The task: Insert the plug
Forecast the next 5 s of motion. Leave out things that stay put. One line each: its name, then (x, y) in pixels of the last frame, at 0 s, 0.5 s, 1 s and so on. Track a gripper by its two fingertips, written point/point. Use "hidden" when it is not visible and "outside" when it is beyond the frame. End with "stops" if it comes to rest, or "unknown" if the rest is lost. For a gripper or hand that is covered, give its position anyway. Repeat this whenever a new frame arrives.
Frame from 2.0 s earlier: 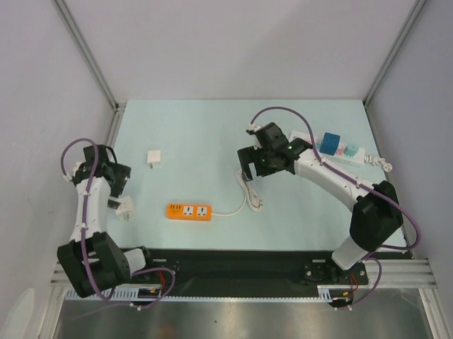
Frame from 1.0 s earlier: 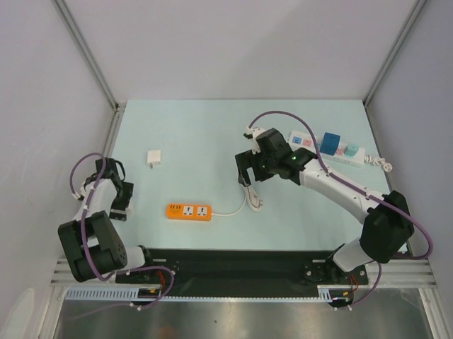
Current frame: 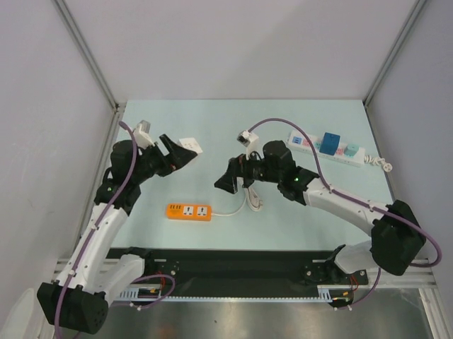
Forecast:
white cube adapter: (188, 148) (213, 162) (232, 173) (237, 174) (237, 175) (233, 182) (227, 198) (229, 201) (231, 200) (239, 191) (239, 181)
robot's left gripper: (181, 160)/(195, 153) (210, 167)/(215, 171) (231, 176)/(229, 184) (237, 177)/(234, 183) (231, 165)/(238, 174) (219, 172)/(232, 181) (220, 181)/(224, 201) (229, 195)/(230, 213) (232, 199)/(233, 211) (239, 193)/(242, 204) (236, 181)/(241, 190)
robot's right gripper: (215, 183)/(230, 173) (232, 202)/(239, 179) (233, 191)/(240, 159) (231, 183)/(235, 165) (230, 186)/(235, 166) (228, 191)/(232, 174) (231, 210)/(231, 194) (231, 214)/(230, 200) (232, 215)/(231, 199) (240, 198)/(244, 182) (262, 147)/(276, 145)

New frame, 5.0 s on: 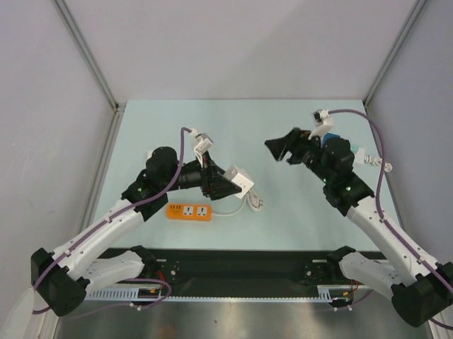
white cube adapter: (239, 181) (220, 171) (217, 171) (217, 171) (222, 167) hidden hidden hidden hidden hidden hidden
white power strip: (326, 149) (326, 149) (326, 149) (324, 149) (311, 156) (293, 167) stops
blue cube adapter: (330, 143) (330, 143) (330, 143) (328, 143) (315, 152) (296, 164) stops
robot's left gripper: (235, 179)/(241, 188) (211, 170)/(225, 175) (207, 169)/(222, 174) (208, 169)/(223, 175) (215, 163)/(230, 168) (238, 149)/(254, 150) (253, 151)/(270, 153) (262, 160)/(278, 161) stops
robot's right gripper: (267, 141)/(282, 141) (323, 131)/(343, 140) (328, 127)/(347, 136) (323, 132)/(337, 139) (311, 140)/(324, 146) (291, 152)/(304, 159) (292, 142)/(311, 152) (302, 155)/(304, 156) (296, 167)/(296, 167) (296, 166)/(297, 166) (305, 155)/(306, 155)

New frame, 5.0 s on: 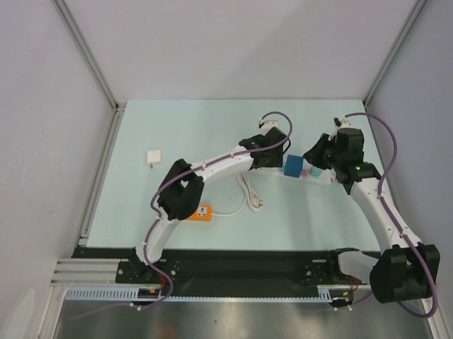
robot's left gripper: (263, 162)/(278, 162) (263, 161)/(278, 162) (266, 159)/(282, 160) (267, 159)/(282, 160) (268, 159)/(283, 160) (268, 159)/(283, 161) (263, 168)/(283, 172) (261, 172)/(280, 176) (255, 173)/(276, 178) (277, 144)/(277, 144) (276, 152)/(276, 152)
robot's right gripper: (305, 155)/(306, 155) (311, 155)/(312, 155) (312, 158)/(312, 158) (309, 159)/(309, 159) (309, 160)/(309, 160) (309, 161)/(309, 161) (310, 160)/(310, 160) stops

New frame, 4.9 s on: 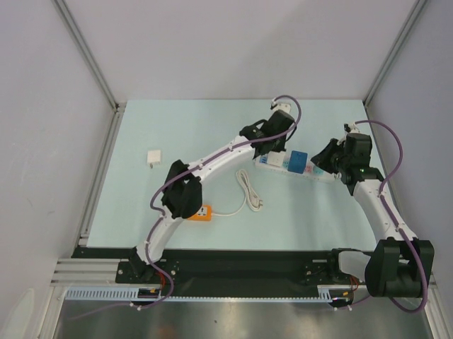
small white charger plug: (154, 157) (154, 157) (154, 157) hidden (154, 157) (154, 157) (156, 157) (184, 160) (227, 164) (235, 180) (239, 183)
robot's left gripper: (279, 145)/(279, 145) (275, 155)/(275, 155) (246, 135)/(270, 140) (181, 156)/(206, 153) (148, 157)/(169, 151) (146, 162)/(167, 158) (148, 161)/(165, 159) (158, 161)/(171, 160) (215, 165)/(227, 172) (225, 178)/(236, 188) (226, 181)/(236, 192)
robot's right gripper: (312, 159)/(313, 159) (313, 158)/(313, 158) (310, 161)/(312, 161) (286, 169)/(307, 174) (268, 182)/(289, 184) (267, 181)/(287, 182) (269, 181)/(289, 181) (267, 178)/(288, 179) (251, 152)/(261, 153) (235, 163)/(244, 166) (231, 183)/(236, 183)

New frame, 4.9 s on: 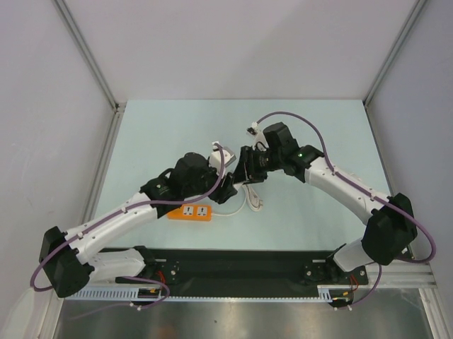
small white charger plug: (237, 182) (243, 188) (241, 204) hidden hidden hidden (200, 199) (199, 200) (201, 195) stops
orange power strip: (189, 212) (189, 212) (189, 211) (186, 208) (185, 205) (185, 203) stops
robot's left gripper: (226, 181)/(236, 191) (215, 175)/(235, 189) (161, 165)/(184, 160) (155, 163)/(179, 157) (148, 168)/(170, 158) (148, 177)/(166, 163) (151, 176)/(169, 161) (149, 177)/(167, 163) (147, 177)/(164, 162) stops
robot's right gripper: (230, 182)/(236, 183) (241, 181)/(247, 182) (235, 207)/(242, 205) (229, 213)/(237, 210) (222, 184)/(230, 181) (198, 191)/(206, 187) (195, 199)/(202, 195) (194, 197)/(201, 193) (198, 191)/(205, 188) (197, 194)/(205, 191) (199, 195)/(207, 191)

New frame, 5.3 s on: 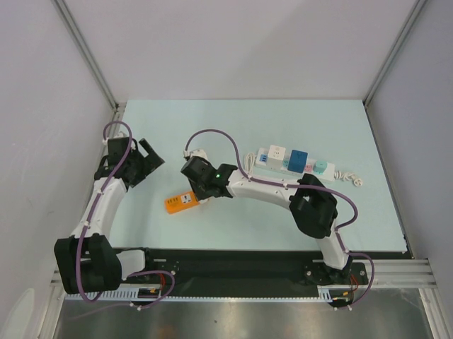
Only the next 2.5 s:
small white charger plug: (202, 197) (198, 195) (195, 192) (195, 191) hidden (194, 190)
robot's left gripper: (144, 177)/(162, 161) (141, 178)/(159, 163) (137, 179)/(156, 163) (137, 179)/(156, 163) (148, 170)/(166, 158) (190, 158)/(203, 164)
robot's right gripper: (199, 194)/(206, 191) (195, 194)/(203, 191) (193, 193)/(200, 189) (191, 195)/(203, 189) (195, 182)/(218, 172) (280, 152)/(301, 156)

